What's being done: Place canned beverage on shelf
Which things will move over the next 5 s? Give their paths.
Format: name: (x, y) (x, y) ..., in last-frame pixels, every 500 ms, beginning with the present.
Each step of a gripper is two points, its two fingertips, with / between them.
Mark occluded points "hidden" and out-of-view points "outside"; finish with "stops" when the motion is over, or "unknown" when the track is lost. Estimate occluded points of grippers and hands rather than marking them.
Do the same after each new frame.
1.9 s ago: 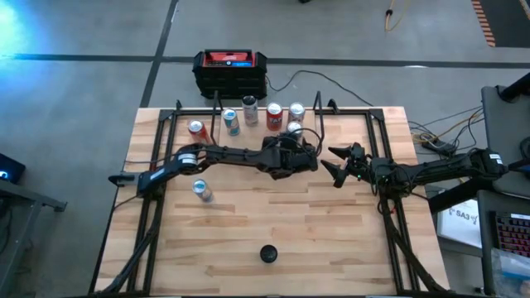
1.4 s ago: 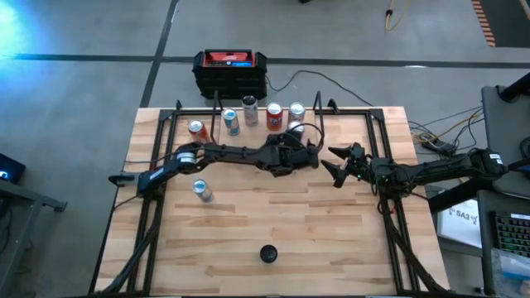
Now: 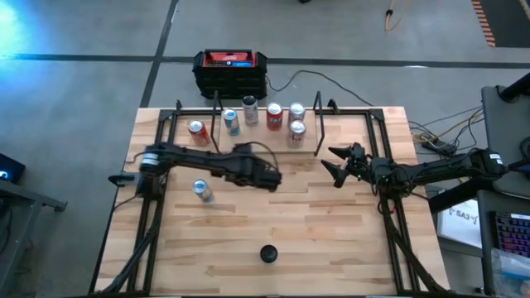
red soda can: (199, 133) (199, 133) (199, 133) (199, 133) (199, 133) (199, 133) (199, 133) (194, 134) (192, 145) (201, 157) (222, 162)
robot's left gripper: (230, 162)/(252, 164) (190, 153)/(212, 147) (186, 132)/(205, 125) (190, 126)/(209, 121) (189, 129)/(208, 122) (189, 133)/(207, 125) (192, 133)/(205, 127) (189, 133)/(201, 128) (183, 145)/(195, 139) (192, 159)/(204, 153) (214, 162)/(227, 158)

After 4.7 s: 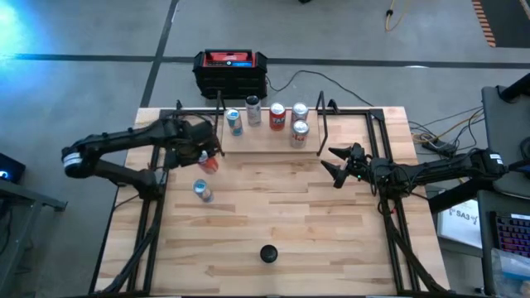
red soda can: (206, 161) (233, 162) (253, 167) (255, 171) stops
robot's left gripper: (199, 161)/(211, 156) (225, 162)/(239, 160) (244, 166)/(258, 167) (247, 170)/(261, 169) (246, 174)/(261, 174) (242, 176)/(261, 175) (248, 181)/(265, 169) (253, 188)/(260, 170) (255, 184)/(259, 165) (250, 180)/(253, 161) (250, 182)/(251, 164)

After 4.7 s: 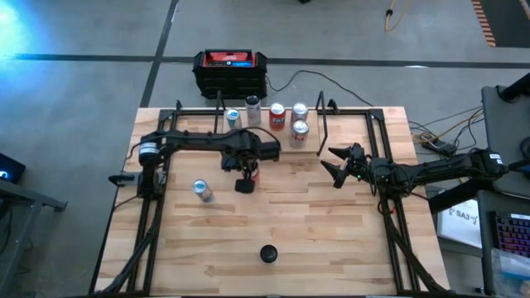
robot's left gripper: (249, 181)/(251, 163) (249, 182)/(251, 164) (248, 179)/(252, 166) (245, 168)/(262, 163) (248, 166)/(264, 164) (250, 177)/(260, 165) (247, 181)/(259, 166) (253, 186)/(256, 167) (254, 186)/(252, 168) (252, 186)/(250, 167) (246, 179)/(250, 166)

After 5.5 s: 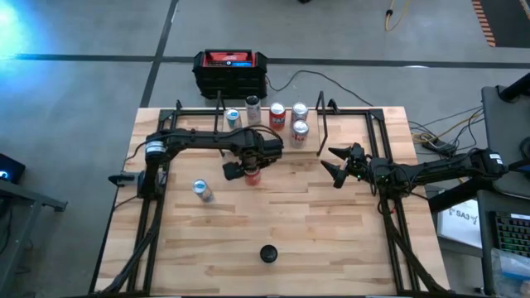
robot's left gripper: (246, 172)/(259, 167) (249, 166)/(263, 168) (252, 165)/(263, 174) (254, 164)/(261, 176) (253, 165)/(261, 178) (251, 165)/(263, 180) (249, 163)/(263, 176) (246, 152)/(265, 160) (243, 156)/(264, 158) (246, 166)/(266, 166) (247, 170)/(264, 169)

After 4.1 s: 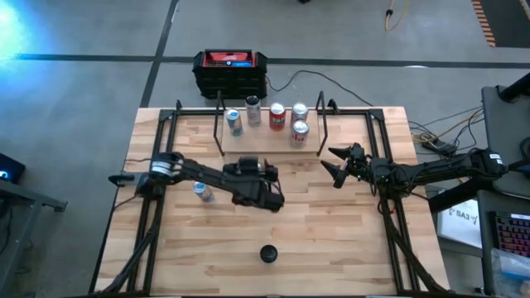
red soda can: (255, 173) (255, 173) (255, 174) (255, 173) (256, 172) (261, 166) (270, 156) (277, 147) (277, 142) (277, 137) (277, 136)
robot's left gripper: (244, 158)/(264, 158) (247, 167)/(265, 167) (248, 171)/(264, 169) (248, 171)/(264, 170) (249, 169)/(263, 169) (253, 167)/(267, 167) (265, 153)/(279, 153) (271, 143)/(285, 142) (271, 138)/(285, 137) (270, 134)/(285, 133) (270, 133)/(284, 132)

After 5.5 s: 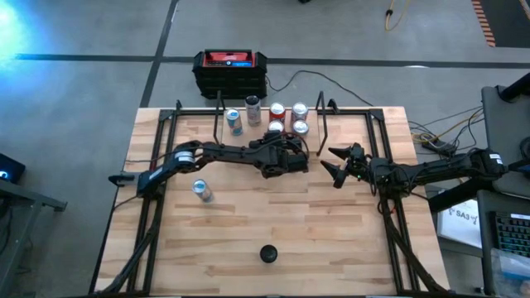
robot's left gripper: (269, 132)/(284, 130) (270, 133)/(285, 131) (270, 132)/(285, 131) (269, 131)/(288, 130) (270, 137)/(290, 137) (265, 150)/(286, 150) (256, 195)/(278, 197) (249, 226)/(272, 227) (254, 243)/(275, 247) (259, 250)/(276, 255) (258, 256)/(276, 261)

